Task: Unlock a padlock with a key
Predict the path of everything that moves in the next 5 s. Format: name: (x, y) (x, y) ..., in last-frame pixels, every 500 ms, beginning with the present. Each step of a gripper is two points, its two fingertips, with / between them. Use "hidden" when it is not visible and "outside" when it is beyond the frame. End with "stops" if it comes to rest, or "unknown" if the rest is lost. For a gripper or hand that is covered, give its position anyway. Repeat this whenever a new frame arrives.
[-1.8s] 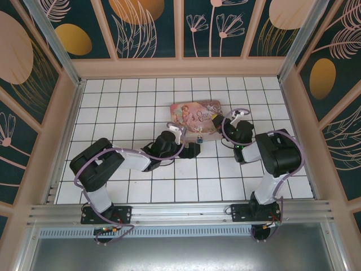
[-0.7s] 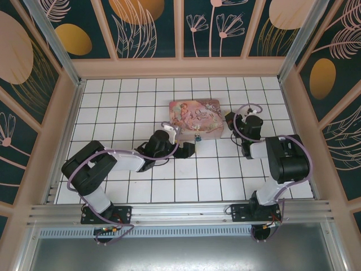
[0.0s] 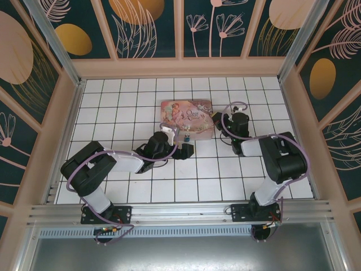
pink illustrated tin box: (187, 120) (187, 120) (187, 120) (188, 118) (189, 116) (189, 115) (190, 112) stops
small blue padlock: (187, 138) (187, 138) (187, 138) (188, 136) (188, 135) (188, 134) (187, 132) stops
robot's left gripper: (179, 143)/(193, 146) (178, 142)/(192, 145) (179, 142)/(192, 146) (181, 138)/(195, 142) (186, 135)/(199, 139) (185, 134)/(198, 137) (182, 129)/(196, 133) (188, 129)/(200, 132) stops
robot's right gripper: (214, 113)/(214, 113) (214, 103)/(214, 103) (203, 108)/(203, 108) (203, 111)/(203, 112) (201, 113)/(201, 113) stops

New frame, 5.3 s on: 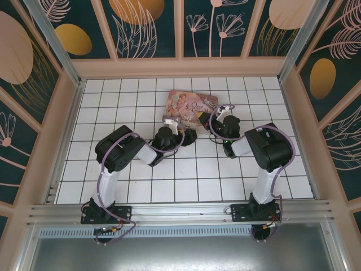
pink illustrated tin box: (190, 112) (190, 112) (190, 112) (190, 113) (190, 115) (192, 120) (196, 122) (198, 123) stops
small blue padlock: (188, 129) (188, 129) (189, 129) (189, 131) (189, 133) (191, 138) (193, 138) stops
robot's left gripper: (188, 130)/(197, 130) (189, 130)/(194, 129) (189, 130)/(193, 129) (190, 128)/(190, 128) (189, 132)/(189, 132) (190, 136)/(191, 136) (193, 137)/(193, 137) stops
robot's right gripper: (199, 113)/(199, 113) (199, 113)/(199, 113) (199, 113)/(199, 113) (198, 111)/(198, 111) (197, 117)/(197, 117) (200, 149)/(200, 149) (203, 150)/(203, 150) (203, 148)/(203, 148) (201, 146)/(201, 146) stops

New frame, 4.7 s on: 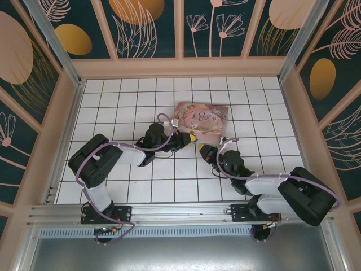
pink illustrated tin box: (199, 123) (199, 123) (199, 123) (199, 122) (199, 121) (198, 119) (194, 117) (188, 113) (182, 109) stops
small blue padlock: (194, 140) (194, 140) (194, 140) (194, 139) (194, 137) (193, 135) (191, 133) (188, 129) (184, 125) stops
small silver key: (198, 144) (198, 144) (198, 144) (198, 143) (198, 141) (197, 138) (195, 136) (192, 132) (188, 126) stops
robot's left gripper: (194, 138)/(194, 137) (194, 138)/(194, 137) (194, 138)/(194, 137) (194, 137)/(194, 137) (194, 134)/(195, 134) (193, 133)/(194, 132) (191, 130)/(191, 129) (189, 129)/(189, 129) (185, 123)/(185, 123) stops
robot's right gripper: (200, 144)/(200, 144) (200, 144)/(200, 144) (200, 143)/(200, 143) (199, 142)/(199, 142) (201, 138)/(201, 138) (199, 136)/(199, 136) (196, 131)/(196, 131) (194, 131)/(194, 131) (188, 124)/(188, 124) stops

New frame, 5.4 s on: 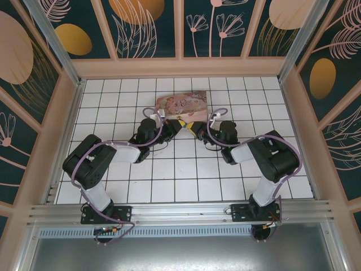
pink illustrated tin box: (181, 108) (184, 111) (187, 114) (189, 118) (191, 120) (192, 120) (192, 120) (192, 120) (192, 120) (192, 120) (192, 123)
small blue padlock: (184, 125) (186, 129) (188, 134) (190, 138) (191, 140) (191, 140) (191, 139) (191, 139) (191, 138) (190, 139) (189, 144)
small silver key: (188, 128) (190, 133) (192, 138) (193, 142) (194, 144) (194, 144) (194, 144) hidden hidden (193, 143) (192, 148)
robot's left gripper: (184, 124)/(184, 123) (186, 126)/(186, 126) (189, 133)/(189, 133) (190, 138)/(191, 138) (191, 139)/(191, 138) (191, 139)/(191, 139) (191, 138)/(191, 138) (191, 138)/(191, 138) (191, 136)/(192, 136) (191, 137)/(191, 137) (189, 142)/(189, 142)
robot's right gripper: (188, 124)/(188, 124) (189, 125)/(190, 127) (191, 125)/(193, 129) (198, 137)/(202, 142) (198, 139)/(206, 141) (196, 149)/(207, 146) (197, 148)/(207, 145) (194, 143)/(203, 140) (194, 141)/(195, 140) (193, 143)/(202, 140) (197, 145)/(205, 146)

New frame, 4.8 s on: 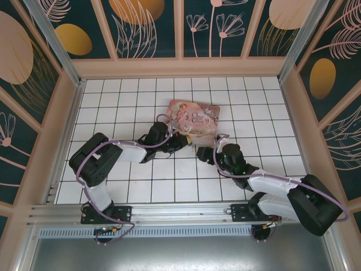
robot's left gripper: (189, 141)/(190, 140) (188, 144)/(189, 144) (183, 146)/(192, 143) (176, 135)/(191, 132) (165, 120)/(182, 117) (160, 108)/(179, 105) (155, 111)/(174, 108) (157, 113)/(176, 110) stops
robot's right gripper: (198, 147)/(207, 147) (195, 145)/(204, 147) (198, 136)/(205, 140) (197, 132)/(204, 136) (199, 134)/(207, 137) (199, 143)/(208, 146) (201, 126)/(210, 130) (196, 132)/(205, 135) (191, 138)/(199, 139) (187, 137)/(195, 137) (187, 138)/(192, 138)

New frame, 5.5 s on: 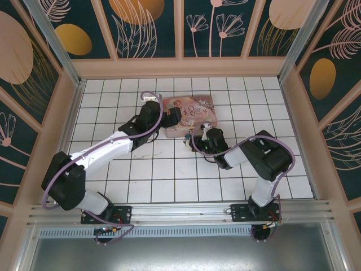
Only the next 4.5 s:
pink illustrated tin box: (190, 117) (190, 117) (190, 117) (189, 117) (189, 119) (189, 122) (191, 127) (192, 130) stops
small blue padlock: (188, 136) (188, 136) (188, 136) (189, 137) (189, 139) (192, 142) (197, 147) (201, 150) stops
small silver key: (185, 142) (185, 142) (186, 142) (186, 143) (186, 145) (188, 147) (193, 151) (198, 155) stops
robot's left gripper: (158, 113)/(177, 109) (158, 113)/(177, 109) (159, 113)/(177, 109) (159, 113)/(177, 109) (159, 113)/(178, 109) (160, 113)/(178, 110) (162, 117)/(180, 115) stops
robot's right gripper: (190, 138)/(190, 138) (191, 141)/(196, 141) (186, 139)/(193, 138) (184, 135)/(190, 135) (187, 134)/(187, 134) (191, 143)/(191, 143) (200, 148)/(200, 148) (200, 152)/(203, 152) stops

